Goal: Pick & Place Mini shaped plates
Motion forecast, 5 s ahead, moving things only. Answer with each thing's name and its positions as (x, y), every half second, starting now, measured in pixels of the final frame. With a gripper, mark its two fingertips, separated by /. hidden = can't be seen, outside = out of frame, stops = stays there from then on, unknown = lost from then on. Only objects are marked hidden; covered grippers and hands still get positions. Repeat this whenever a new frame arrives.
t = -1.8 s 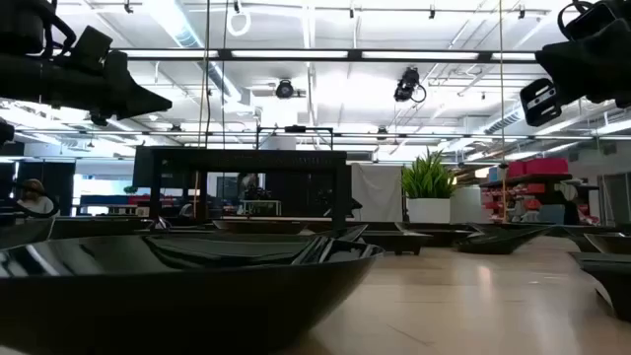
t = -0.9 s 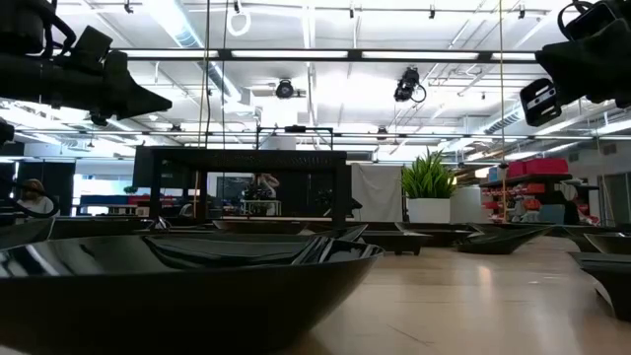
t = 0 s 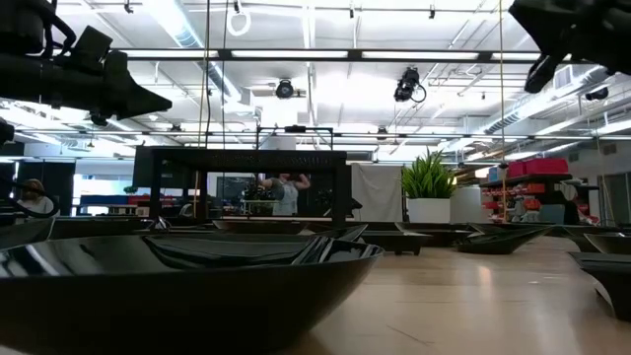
small black oval plate: (434, 234) (434, 234) (434, 234) (435, 233) (436, 231) (435, 215) (430, 175) (357, 103) (311, 108) (312, 144) hidden
robot's right gripper: (511, 5)/(508, 10) (488, 23)/(485, 28) (412, 74)/(412, 78) (441, 176)/(441, 177) (448, 233)/(443, 227) (444, 229)/(444, 229) (449, 200)/(449, 199) (343, 49)/(343, 49) (301, 105)/(301, 105) (311, 142)/(311, 142) (308, 147)/(310, 146)

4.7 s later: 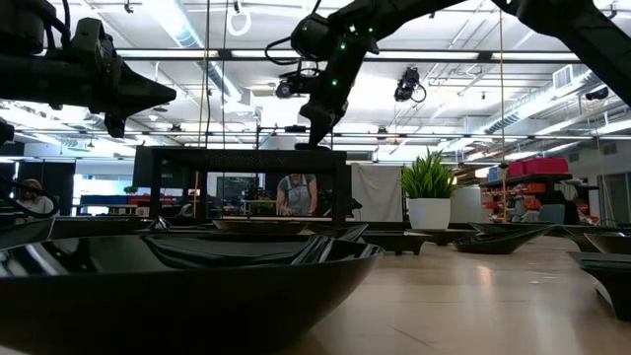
robot's left gripper: (177, 98)/(177, 97) (177, 98)/(177, 97) (176, 96)/(176, 94) (148, 73)/(147, 71) (106, 179)/(100, 177) (104, 222)/(131, 217) (129, 232)/(164, 227) (109, 226)/(145, 223) (125, 224)/(147, 222) (133, 230)/(145, 228) (139, 229)/(139, 229)
robot's right gripper: (311, 147)/(312, 146) (305, 143)/(308, 140) (265, 37)/(270, 44) (247, 85)/(254, 92) (254, 102)/(259, 106) (249, 97)/(253, 99) (247, 94)/(251, 97) (242, 86)/(245, 88) (234, 74)/(238, 77) stops

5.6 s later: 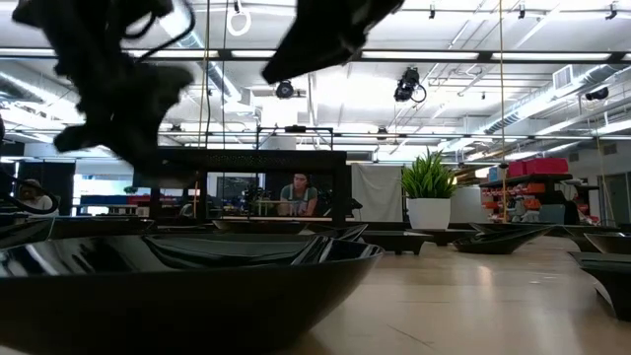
small black teardrop plate: (166, 175) (196, 113) (206, 107) (202, 138) (202, 151) hidden hidden hidden hidden hidden hidden
robot's left gripper: (161, 176)/(161, 176) (201, 79)/(201, 79) (200, 123)/(200, 123) (200, 152)/(200, 152) (209, 150)/(210, 150) (214, 156)/(215, 156) (206, 159)/(207, 159) (200, 159)/(208, 159) (195, 111)/(209, 106) (199, 92)/(208, 81) (167, 115)/(173, 97)
robot's right gripper: (269, 79)/(271, 81) (305, 111)/(307, 112) (296, 102)/(298, 104) (285, 88)/(287, 91) (284, 87)/(286, 90) (284, 86)/(286, 89) (284, 86)/(286, 89) (284, 86)/(286, 89) (269, 64)/(272, 69) (256, 57)/(260, 63) (217, 101)/(221, 106)

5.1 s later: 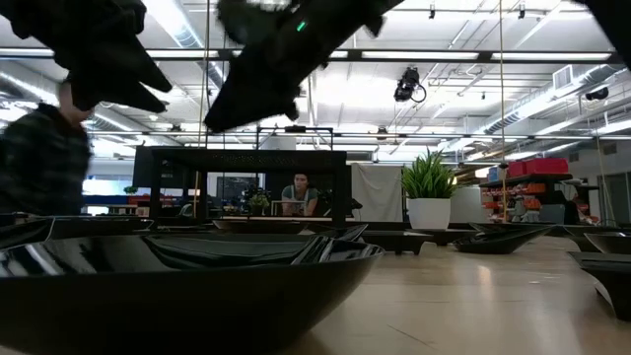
small black square plate: (205, 234) (205, 234) (205, 234) (205, 234) (205, 234) (209, 208) (213, 182) (231, 130) (248, 100) (257, 137) (256, 147)
robot's left gripper: (163, 109)/(169, 89) (135, 106)/(136, 82) (129, 100)/(128, 76) (129, 100)/(129, 75) (130, 99)/(130, 74) (130, 97)/(130, 71) (128, 95)/(127, 68) (116, 60)/(113, 30) (128, 21)/outside (135, 18)/outside (136, 16)/outside
robot's right gripper: (210, 129)/(214, 133) (197, 185)/(210, 185) (207, 214)/(216, 210) (221, 223)/(226, 220) (224, 223)/(227, 221) (229, 222)/(229, 222) (211, 159)/(211, 159) (216, 84)/(216, 84) (246, 92)/(246, 92) (257, 131)/(257, 131) (254, 141)/(254, 141)

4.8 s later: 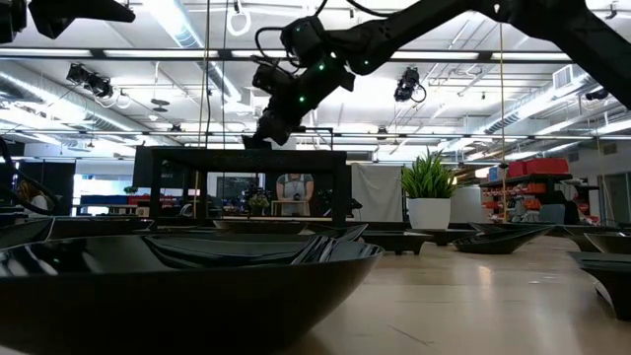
robot's left gripper: (135, 17)/outside (136, 16)/outside (136, 15)/outside (136, 13)/outside (136, 14)/outside (157, 15)/outside outside (39, 137)/(8, 125) (77, 212)/(60, 214) (75, 213)/(57, 215) (82, 235)/(60, 241)
robot's right gripper: (255, 138)/(255, 137) (254, 140)/(255, 139) (258, 144)/(264, 138) (244, 132)/(251, 128) (230, 21)/(234, 25) (324, 4)/(324, 5) (373, 75)/(374, 78) (353, 75)/(353, 77) (347, 57)/(347, 60) (344, 47)/(344, 50) (344, 46)/(344, 49)

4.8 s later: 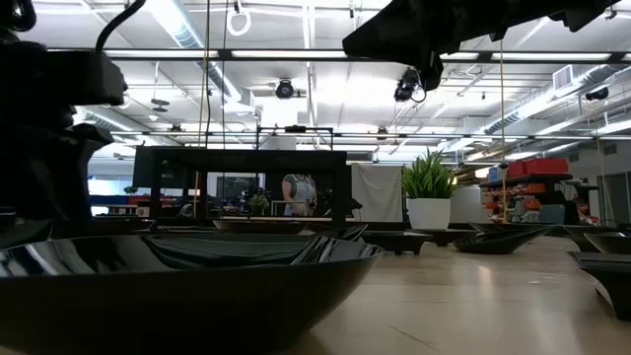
black rounded rectangular plate: (97, 231) (106, 217) (167, 124) (238, 26) (272, 1) (296, 20) (316, 41) (319, 78) (316, 107) (316, 124) (316, 140)
robot's left gripper: (82, 226)/(54, 233) (78, 233)/(76, 233) (158, 102)/(157, 101) outside outside outside (226, 42)/(198, 18) (227, 92)/(210, 74) (263, 86)/(261, 73) (285, 77)/(285, 65) (283, 70)/(281, 55)
robot's right gripper: (344, 46)/(344, 49) (344, 46)/(344, 48) outside outside outside outside (341, 15)/(341, 16) (324, 64)/(324, 64) (328, 142)/(328, 142) (326, 145)/(325, 144) (329, 148)/(324, 141)

